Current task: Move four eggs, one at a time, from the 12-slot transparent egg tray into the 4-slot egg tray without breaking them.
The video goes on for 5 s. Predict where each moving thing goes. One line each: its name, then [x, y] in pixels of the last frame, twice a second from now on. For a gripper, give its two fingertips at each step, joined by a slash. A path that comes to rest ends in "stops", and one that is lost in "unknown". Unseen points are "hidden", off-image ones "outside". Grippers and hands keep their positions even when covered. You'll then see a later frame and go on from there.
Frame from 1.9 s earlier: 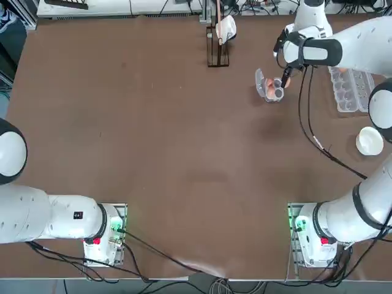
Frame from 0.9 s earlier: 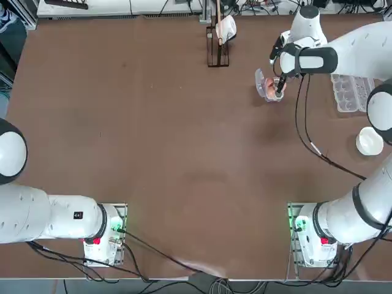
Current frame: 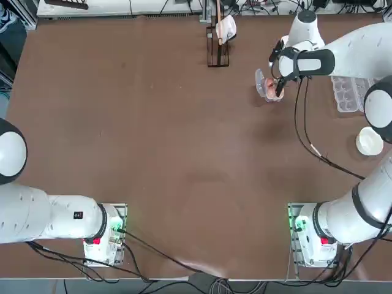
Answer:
right gripper: [277, 97]/[281, 87] [282, 92]/[284, 82] [292, 86]/[294, 75] [319, 75]/[322, 63] [336, 70]/[338, 57] [342, 70]/[341, 56] [345, 71]/[342, 55] [345, 72]/[342, 56] [344, 74]/[341, 58] [344, 74]/[340, 59] [344, 75]/[341, 62]

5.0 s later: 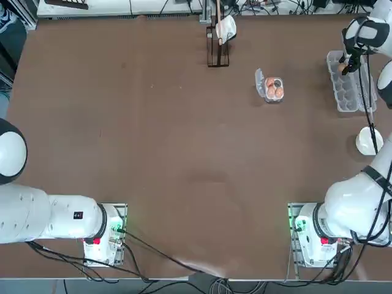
brown egg: [343, 68] [343, 68] [344, 65] [341, 57] [328, 57] [313, 63] [301, 66] [290, 70] [285, 73] [283, 75] [281, 78]
right gripper: [344, 75]/[341, 62] [344, 74]/[341, 62] [345, 70]/[342, 59] [342, 62]/[340, 50] [328, 62]/[329, 51] [311, 67]/[313, 58] [298, 70]/[300, 60] [287, 73]/[289, 64] [281, 76]/[284, 67] [279, 78]/[282, 69] [277, 81]/[281, 73]

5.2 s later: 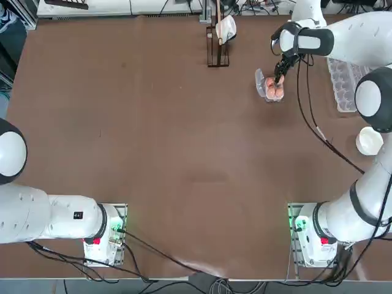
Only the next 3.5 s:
right gripper: [276, 83]/[280, 74] [275, 85]/[280, 76] [278, 74]/[281, 64] [282, 62]/[286, 53] [292, 46]/[303, 40] [302, 30]/[320, 28] [310, 21]/[332, 21] [312, 27]/[333, 27]

